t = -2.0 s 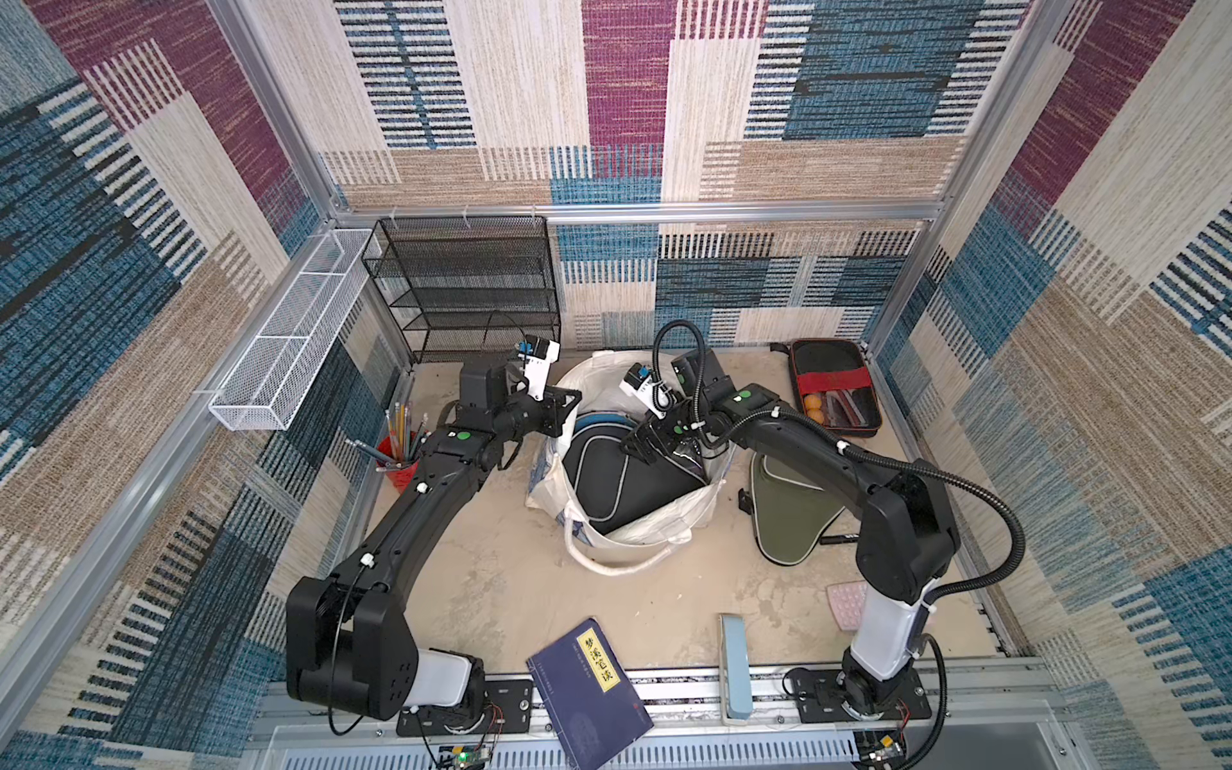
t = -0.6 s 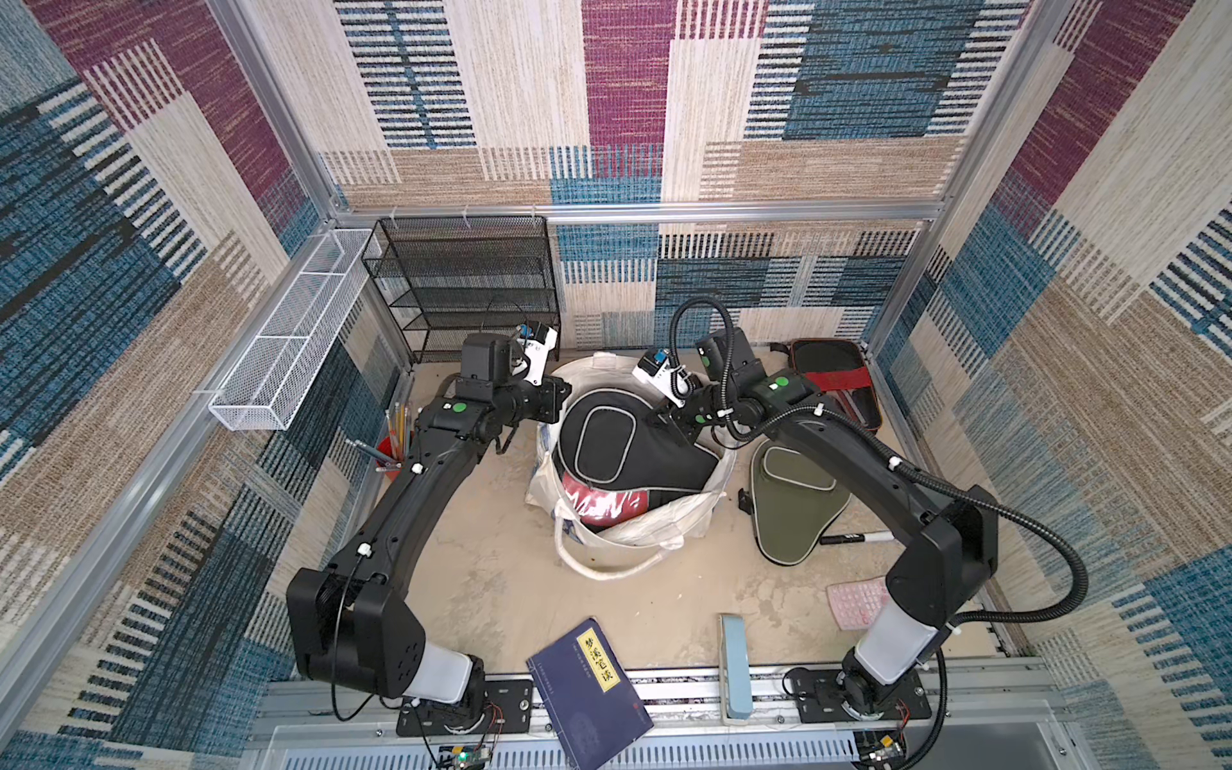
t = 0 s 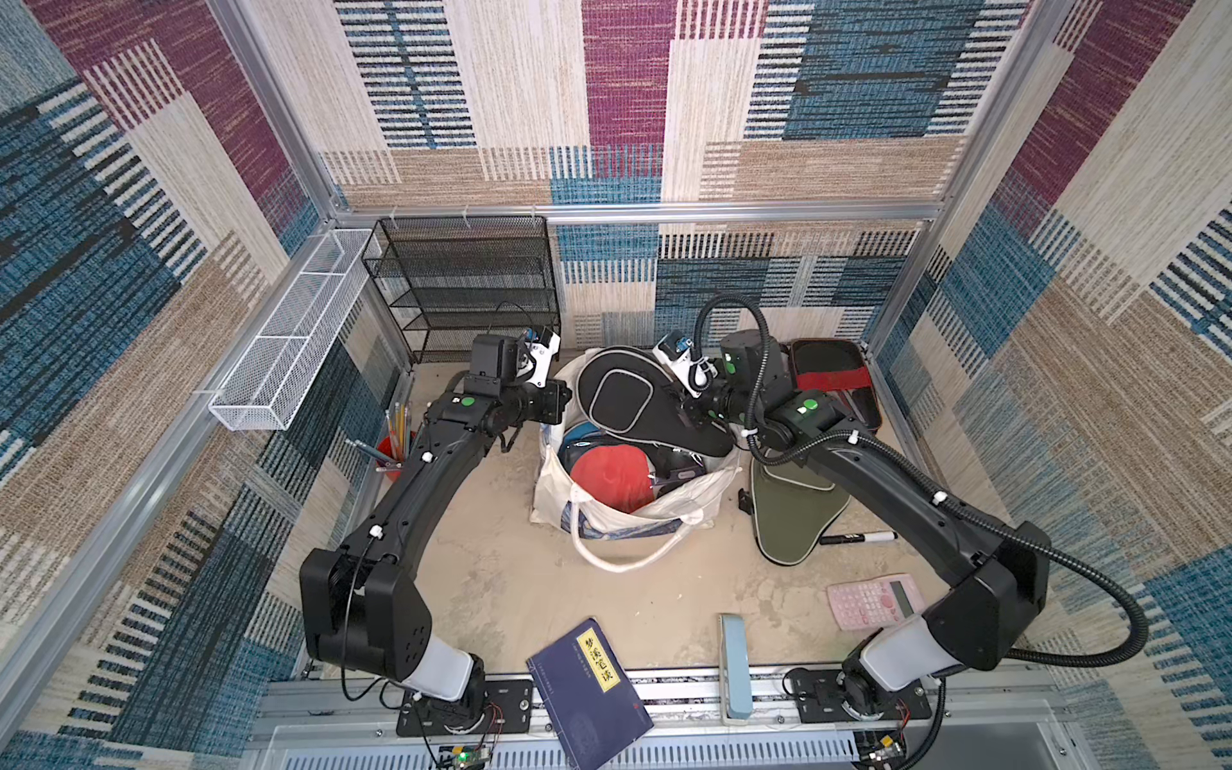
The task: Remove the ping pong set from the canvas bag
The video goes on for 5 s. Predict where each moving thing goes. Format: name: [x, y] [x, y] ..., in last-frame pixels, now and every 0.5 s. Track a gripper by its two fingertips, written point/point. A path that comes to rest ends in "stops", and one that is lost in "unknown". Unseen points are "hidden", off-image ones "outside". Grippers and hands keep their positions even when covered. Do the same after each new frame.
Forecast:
black paddle case with white piping: [645, 402] [631, 420] [630, 412] [677, 345] [749, 243] [770, 325] [741, 356] [742, 369] [744, 378] stops
robot's right gripper: [662, 390]/[665, 387] [635, 431]/[648, 412] [642, 418]/[644, 414] [668, 361]/[671, 357] [774, 260]/[780, 257] [786, 323]/[790, 322] [764, 352]/[766, 352] [767, 363]/[769, 364] [766, 380]/[767, 381] [773, 378]/[775, 380] [775, 370]/[781, 376]

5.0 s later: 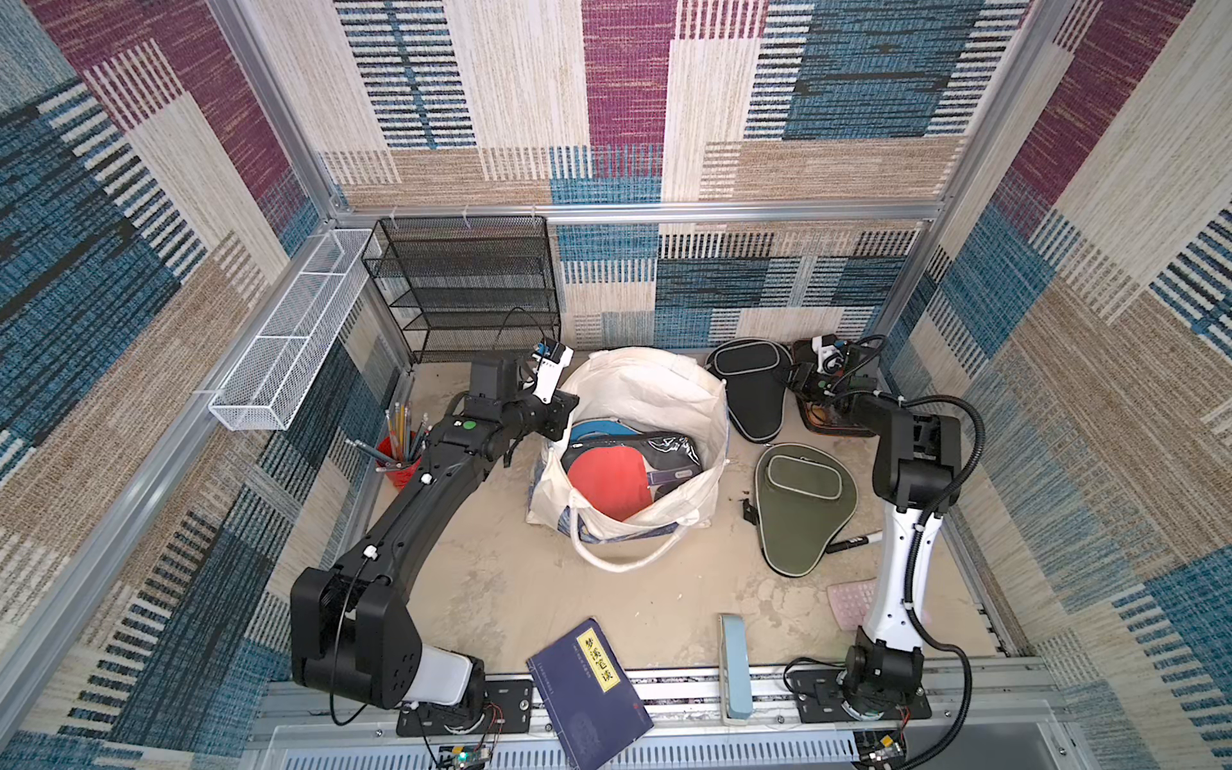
white canvas tote bag: [628, 454] [628, 454] [629, 454] [630, 454] [622, 457] [606, 466] stops
clear case with red paddles: [629, 475] [630, 475] [631, 475] [630, 474] [619, 474] stops
robot's left gripper: [576, 399]/[579, 401] [576, 399]/[579, 401] [576, 399]/[578, 400] [567, 392]/[570, 394] [547, 375]/[550, 376] [548, 398]/[551, 399] stops
robot's right gripper: [775, 370]/[781, 376] [768, 368]/[780, 376] [773, 356]/[803, 368] [753, 361]/[786, 359] [702, 364]/[734, 335] [608, 472]/[623, 425] [578, 474]/[589, 432] [577, 463]/[585, 423] [583, 466]/[585, 440] [588, 456]/[588, 454] [598, 449]/[598, 446]

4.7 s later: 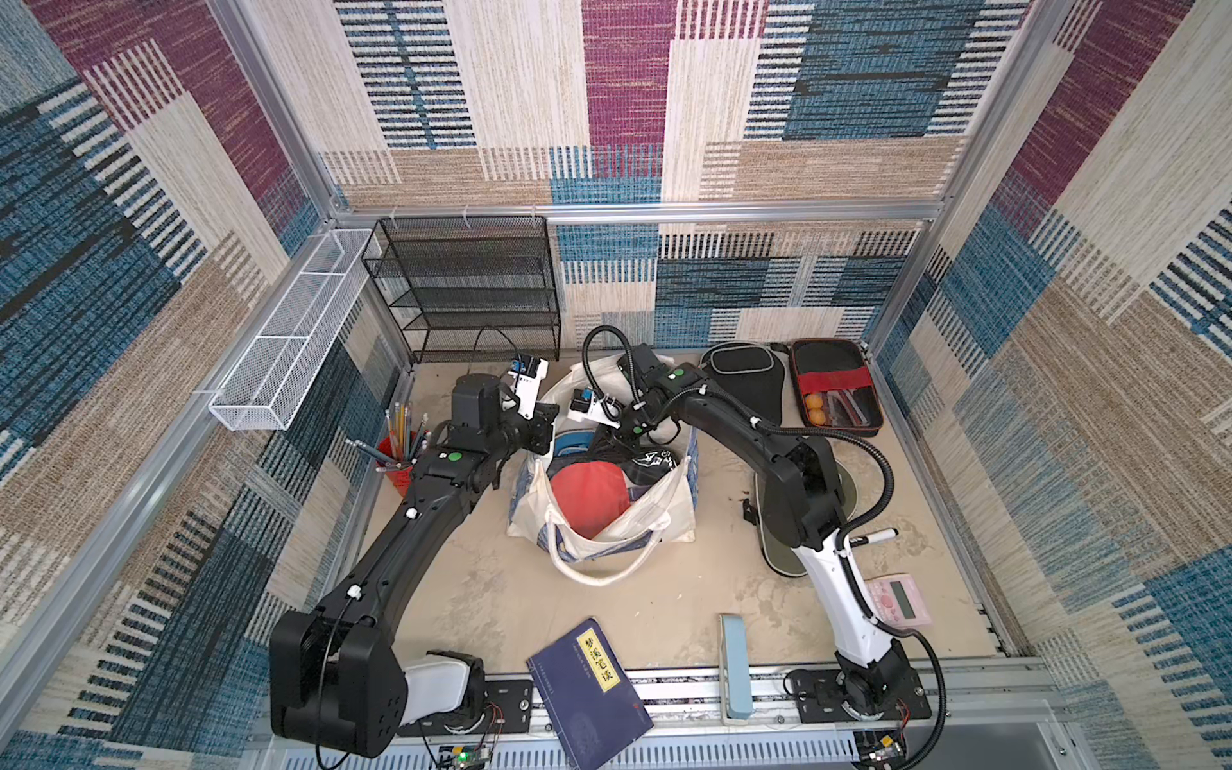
white canvas tote bag: [604, 468] [607, 463] [608, 458] [608, 456] [608, 458] [610, 461] [616, 460] [619, 457] [623, 459] [636, 468] [648, 473]
clear case with red paddles: [610, 487] [614, 476] [615, 467] [613, 467] [610, 475] [610, 477] [621, 465] [630, 439] [636, 438] [654, 447] [667, 443]
blue paddle case: [595, 462] [598, 449] [601, 438] [603, 437] [604, 443] [606, 444] [611, 449] [618, 466] [623, 474] [634, 482] [641, 480]
robot's left gripper: [555, 407]/[558, 408] [551, 405]/[554, 406] [547, 400]/[550, 401] [550, 403]/[553, 404] [552, 406]/[555, 407] [554, 405]/[557, 406] [553, 404]/[556, 405] [553, 402]/[556, 403] [566, 409]/[569, 410] [581, 415]/[583, 416] [578, 414]/[580, 415]
robot's right gripper: [590, 454]/[590, 452] [603, 445]/[604, 442] [611, 415]/[612, 412] [611, 429]/[623, 392] [624, 453]/[632, 419] [634, 442]/[635, 440] [651, 427]/[651, 424] [667, 397]/[668, 394] [668, 412]/[669, 409] [627, 432]/[635, 394] [638, 448]/[639, 440]

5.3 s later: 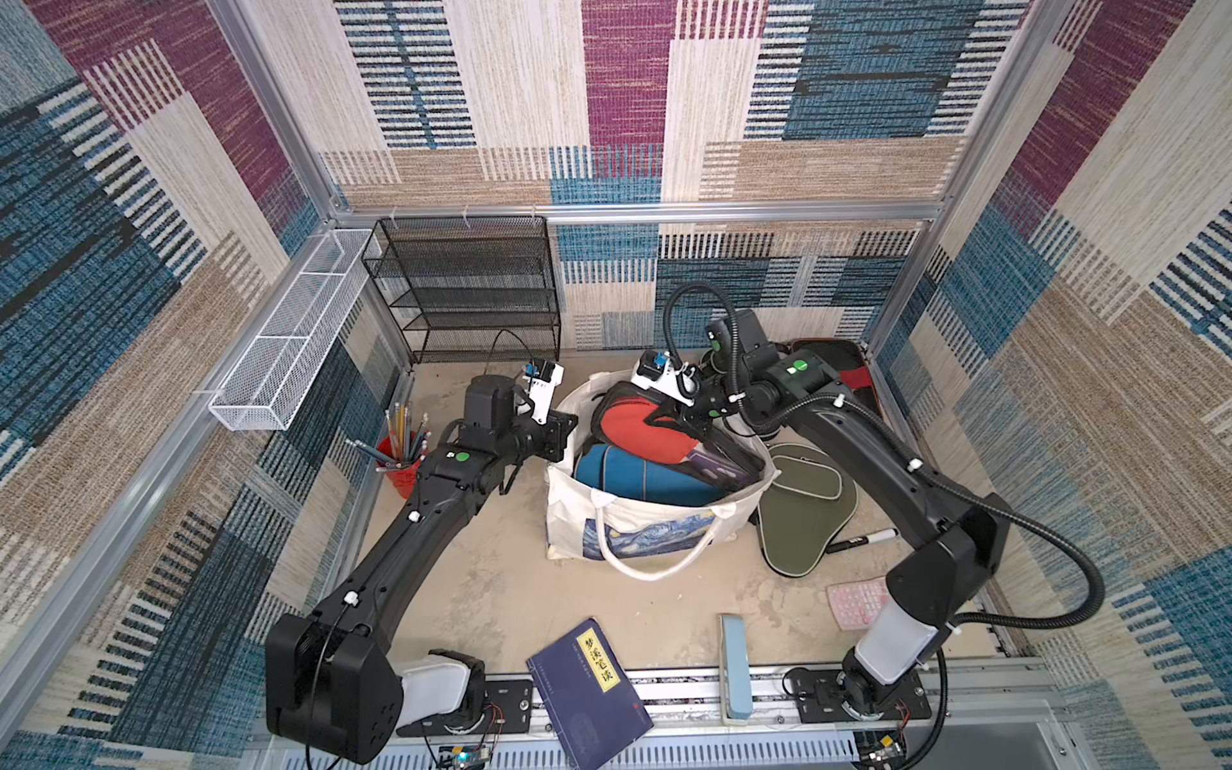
clear case with red paddles: [674, 439] [668, 418] [662, 398] [656, 377] [656, 372] [610, 369] [565, 367] [548, 382] [580, 391] [613, 394] [646, 399]
robot's left gripper: [573, 418]/[576, 419] [549, 376]/[583, 390] [580, 361]/[614, 388] [609, 345]/[623, 367] [620, 351]/[621, 358] [543, 240]/[551, 245] [509, 296]/[519, 298] [532, 359]/[540, 359] [567, 372]/[573, 372] [597, 375]/[603, 373] [629, 382]/[633, 380]
robot's right gripper: [648, 420]/[650, 411] [666, 358]/[671, 349] [673, 325]/[676, 317] [671, 343]/[671, 336] [672, 335]/[670, 328] [681, 320]/[716, 292] [682, 370]/[718, 350] [698, 384]/[702, 381] [705, 416]/[707, 414] [682, 439]/[683, 436] [666, 444]/[667, 442]

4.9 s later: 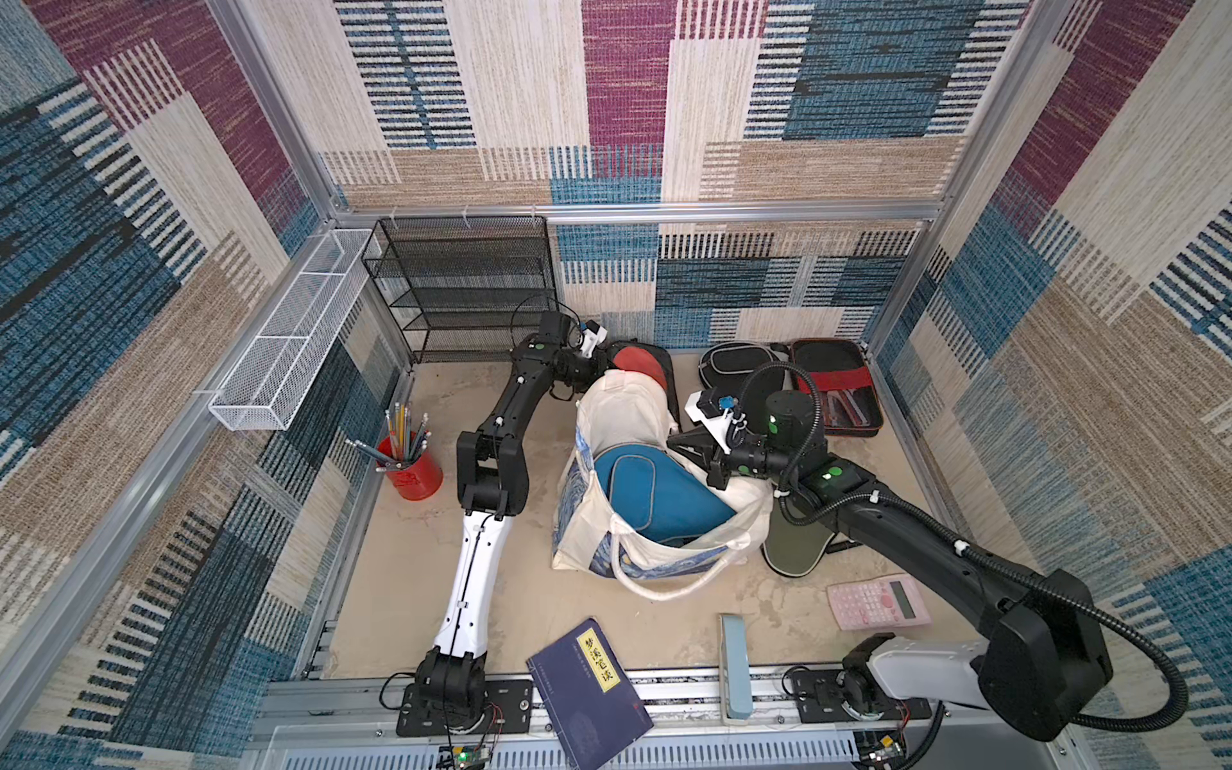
robot's left gripper: [623, 381]/[628, 379] [650, 387]/[654, 384] [651, 386]/[655, 382] [629, 382]/[644, 373] [619, 375]/[649, 365] [597, 354]/[633, 350] [572, 334]/[619, 347] [568, 418]/[592, 429] [582, 406]/[585, 407] [593, 421]/[596, 422] [602, 422]/[604, 423]
robot's right gripper: [667, 444]/[668, 442] [663, 445]/[664, 442] [662, 445]/[663, 443] [663, 446]/[663, 444] [663, 447]/[664, 444] [664, 444]/[665, 441] [666, 435]/[667, 432] [672, 424]/[673, 421] [642, 425]/[667, 371] [620, 498]/[639, 451] [645, 475]/[675, 448]

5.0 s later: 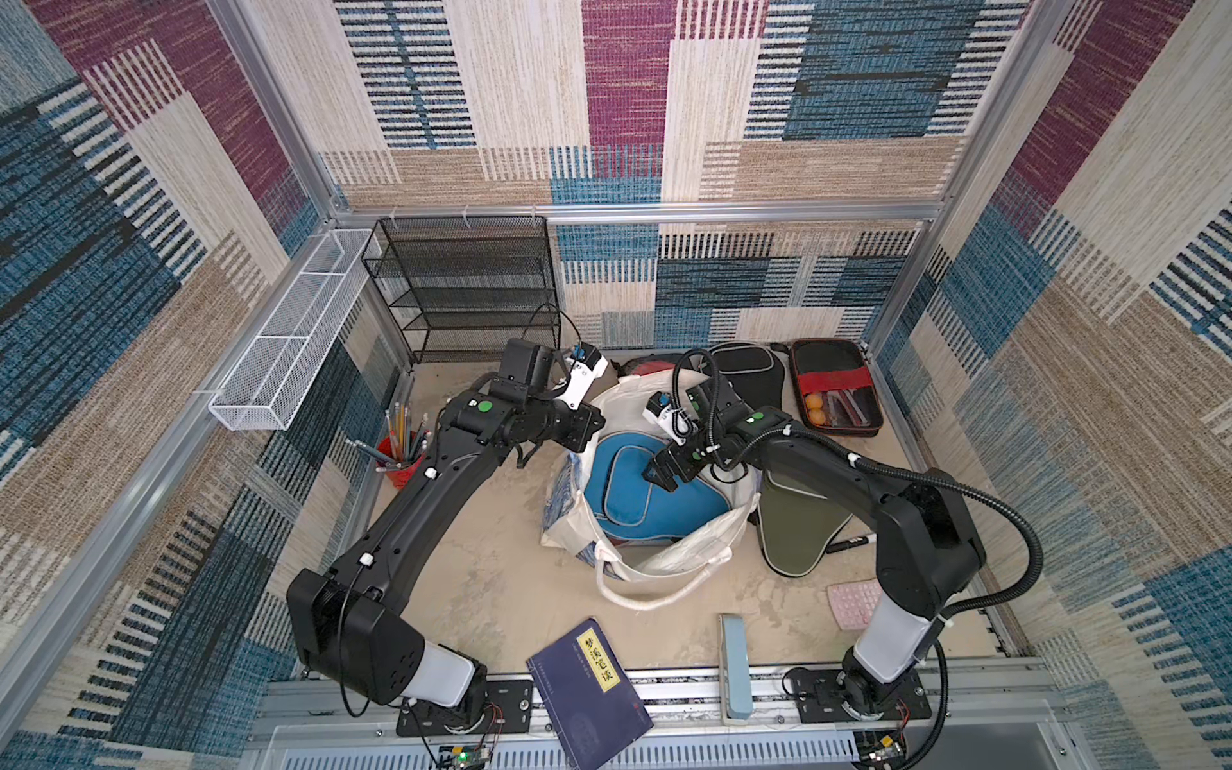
blue paddle case: [649, 489] [660, 485] [660, 469] [660, 453] [659, 431] [657, 402] [654, 385] [656, 381] [664, 392] [675, 367] [675, 335]
robot's left gripper: [602, 422]/[604, 423] [610, 426]/[612, 427] [604, 428]/[606, 429] [590, 422]/[593, 424] [571, 404]/[588, 415] [552, 372]/[588, 400] [601, 390]/[603, 393] [604, 383]/[607, 390] [606, 392]/[608, 399] [580, 375]/[598, 398] [579, 362]/[598, 378]
robot's right gripper: [645, 475]/[675, 448] [653, 489]/[680, 469] [660, 478]/[662, 476] [676, 450]/[678, 447] [687, 399]/[689, 396] [690, 374]/[692, 371] [682, 371]/[684, 368] [693, 402]/[706, 356] [686, 397]/[685, 387] [703, 387]/[704, 379] [706, 342]/[707, 338]

